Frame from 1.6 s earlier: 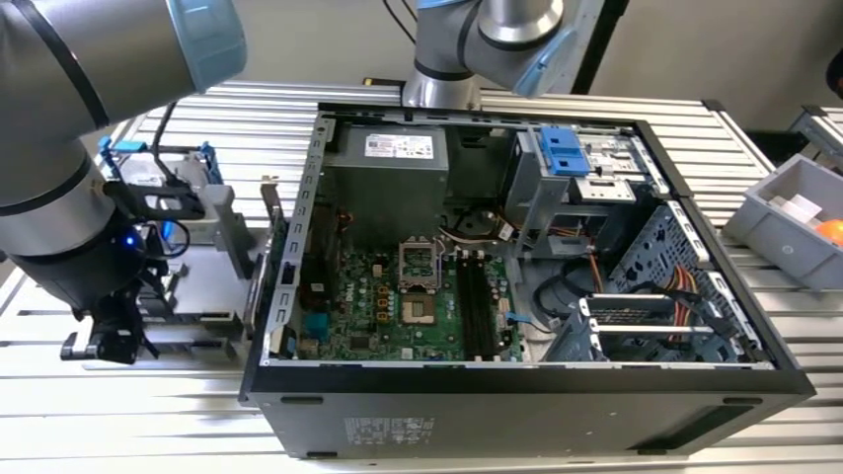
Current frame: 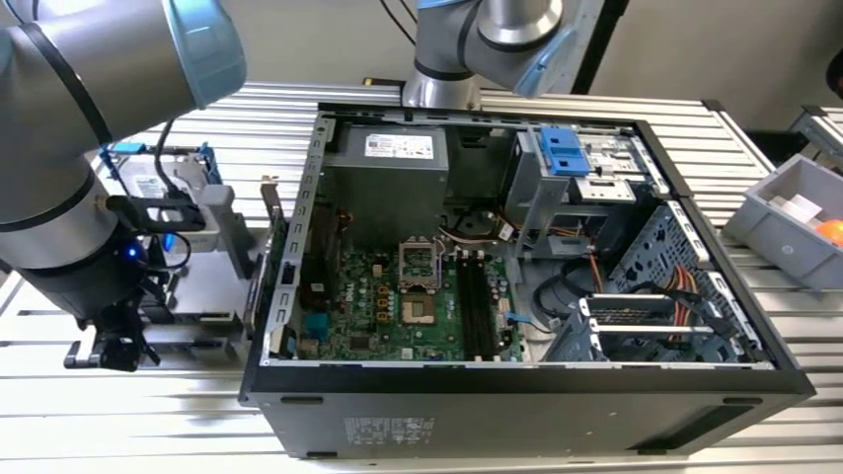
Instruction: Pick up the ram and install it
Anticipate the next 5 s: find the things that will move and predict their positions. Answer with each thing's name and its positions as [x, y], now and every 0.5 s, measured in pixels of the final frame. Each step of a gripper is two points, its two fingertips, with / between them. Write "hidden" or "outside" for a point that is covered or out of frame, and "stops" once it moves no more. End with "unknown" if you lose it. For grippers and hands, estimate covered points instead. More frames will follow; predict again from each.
gripper: [165, 303]/[138, 380] [166, 306]/[139, 382] [168, 307]/[142, 384] [169, 309]/[143, 385] [171, 311]/[145, 386] [171, 311]/[145, 386] [171, 311]/[146, 387] [171, 311]/[146, 387] [171, 311]/[146, 387] [164, 352]/[164, 352] [164, 352]/[164, 352]

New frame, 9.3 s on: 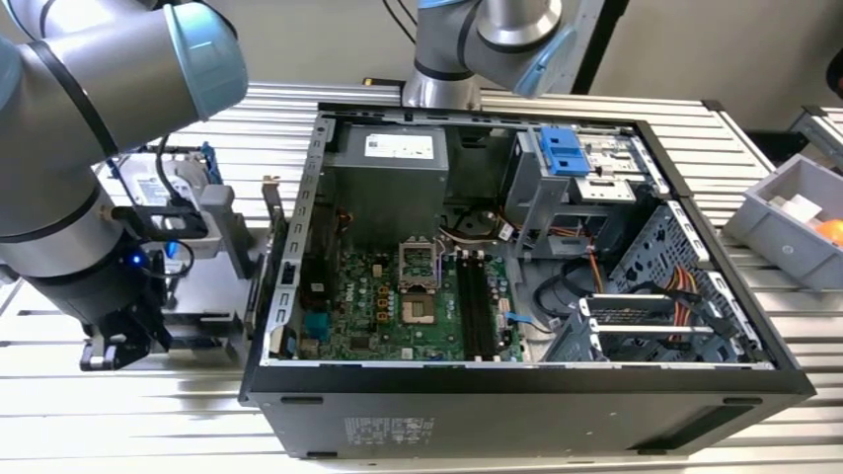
RAM stick: [158, 342] [157, 341] [156, 339] [155, 338] [154, 337] [153, 336] [152, 335] [151, 334] stops

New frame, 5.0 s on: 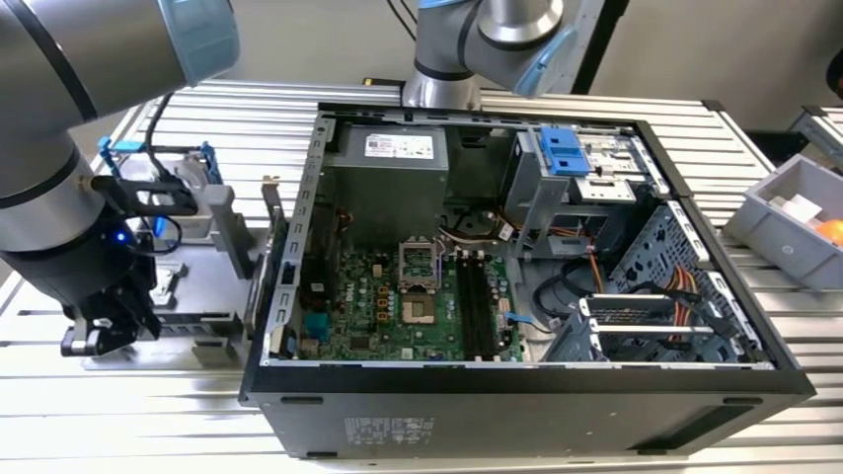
RAM stick: [146, 329] [145, 328] [144, 325] [142, 323] [140, 322] [138, 320] [137, 318] [135, 316] [134, 314] stops
gripper: [149, 335]/[149, 335] [148, 333]/[148, 333] [146, 331]/[146, 331] [144, 329]/[144, 329] [143, 327]/[143, 327] [141, 325]/[141, 325] [139, 323]/[139, 323] [138, 321]/[138, 321] [136, 320]/[136, 320] stops

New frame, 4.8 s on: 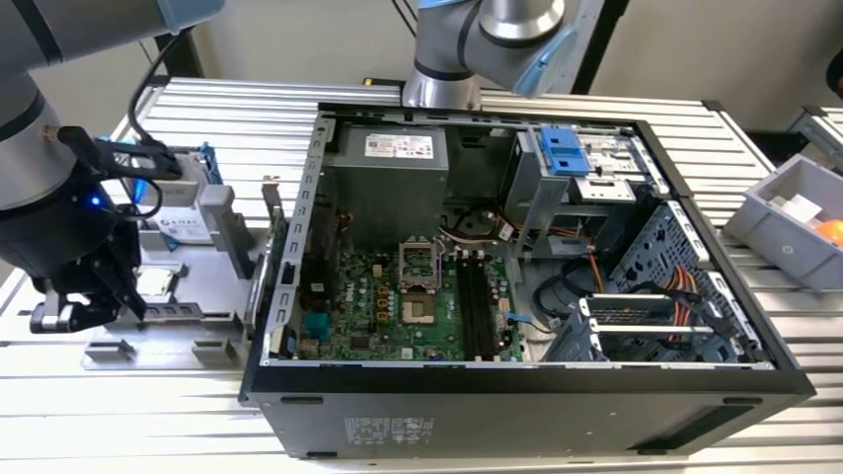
RAM stick: [132, 311] [130, 308] [129, 306] [127, 304] [126, 301] [124, 299] [122, 297] [120, 295] [118, 292] stops
gripper: [133, 316]/[133, 316] [131, 314]/[131, 314] [129, 312]/[129, 312] [127, 309]/[127, 309] [125, 307]/[125, 307] [123, 305]/[123, 305] [121, 302]/[121, 302] [120, 300]/[120, 300] [118, 298]/[118, 298] stops

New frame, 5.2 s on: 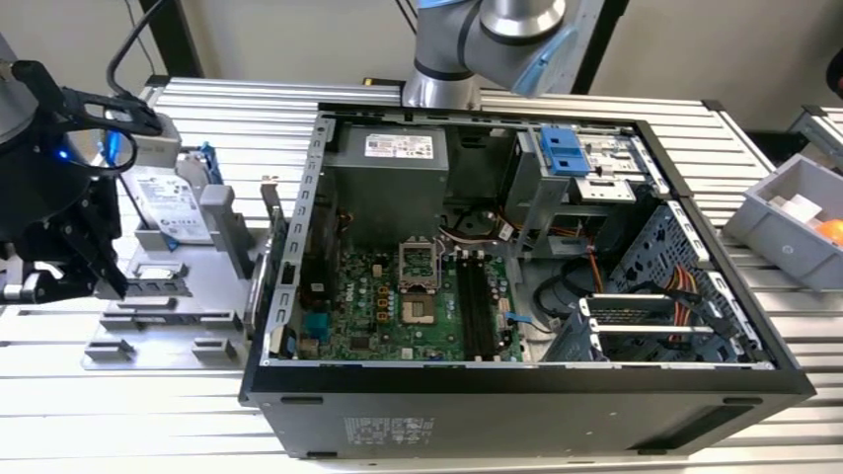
RAM stick: [115, 287] [113, 285] [111, 282] [110, 280] [108, 278] [107, 275] [105, 273] [102, 271] [100, 268] [97, 266] [95, 263]
gripper: [114, 293]/[114, 293] [112, 291]/[112, 291] [110, 289]/[110, 289] [108, 286]/[108, 286] [106, 284]/[106, 284] [104, 282]/[104, 282] [102, 280]/[102, 280] [100, 277]/[100, 277] [98, 275]/[98, 275] [96, 272]/[96, 272] [93, 269]/[93, 269]

